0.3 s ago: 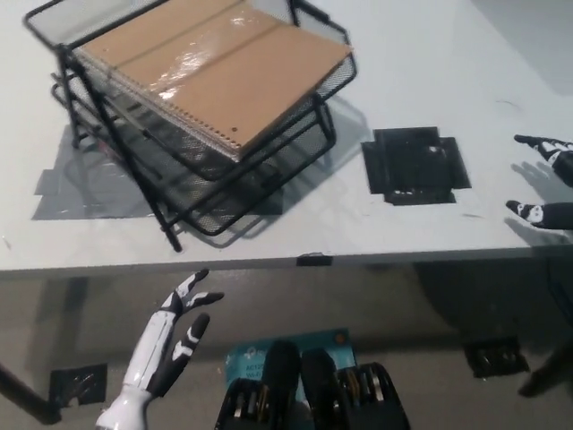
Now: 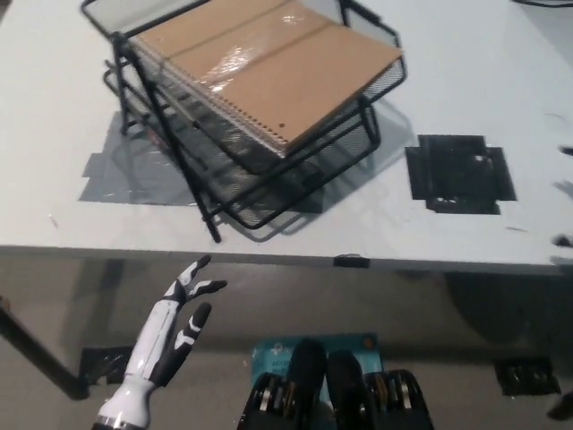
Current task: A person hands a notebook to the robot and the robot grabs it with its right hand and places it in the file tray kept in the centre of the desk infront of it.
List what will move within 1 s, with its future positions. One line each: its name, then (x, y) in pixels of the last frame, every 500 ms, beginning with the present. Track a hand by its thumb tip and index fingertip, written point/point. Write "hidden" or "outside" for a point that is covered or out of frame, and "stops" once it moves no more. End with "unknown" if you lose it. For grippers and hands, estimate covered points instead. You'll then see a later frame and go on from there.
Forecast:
right robot hand: (554, 241)/(561, 150) outside (421, 425)/(415, 258)

